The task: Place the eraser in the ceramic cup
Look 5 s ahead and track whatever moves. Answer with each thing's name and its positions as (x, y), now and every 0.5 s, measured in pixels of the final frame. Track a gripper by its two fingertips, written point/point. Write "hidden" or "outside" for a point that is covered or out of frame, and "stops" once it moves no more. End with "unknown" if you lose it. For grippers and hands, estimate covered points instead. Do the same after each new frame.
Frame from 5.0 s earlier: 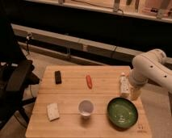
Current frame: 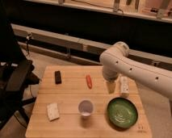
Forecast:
robot's right gripper: (110, 92)/(103, 74) (103, 89)/(95, 72) (98, 87)/(89, 70) (95, 85)/(85, 69) (90, 82)/(80, 67) (87, 81)/(77, 65) (84, 79)/(74, 64) (82, 78)/(71, 63) (79, 76)/(68, 62) (75, 75)/(64, 62) (73, 75)/(62, 62)

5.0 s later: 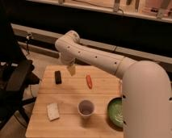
robot's right gripper: (73, 75)/(62, 62) (72, 76)/(61, 63) (70, 76)/(59, 64) (69, 77)/(58, 65) (68, 77)/(57, 66) (68, 78)/(56, 67) (67, 78)/(54, 68) (66, 78)/(53, 69) (65, 78)/(52, 70) (64, 78)/(51, 70) (63, 79)/(50, 71)

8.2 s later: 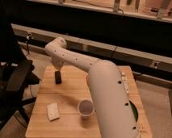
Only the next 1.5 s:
robot's right gripper: (63, 72)/(55, 68) (66, 78)/(52, 72) (65, 79)/(51, 74) (65, 79)/(51, 74)

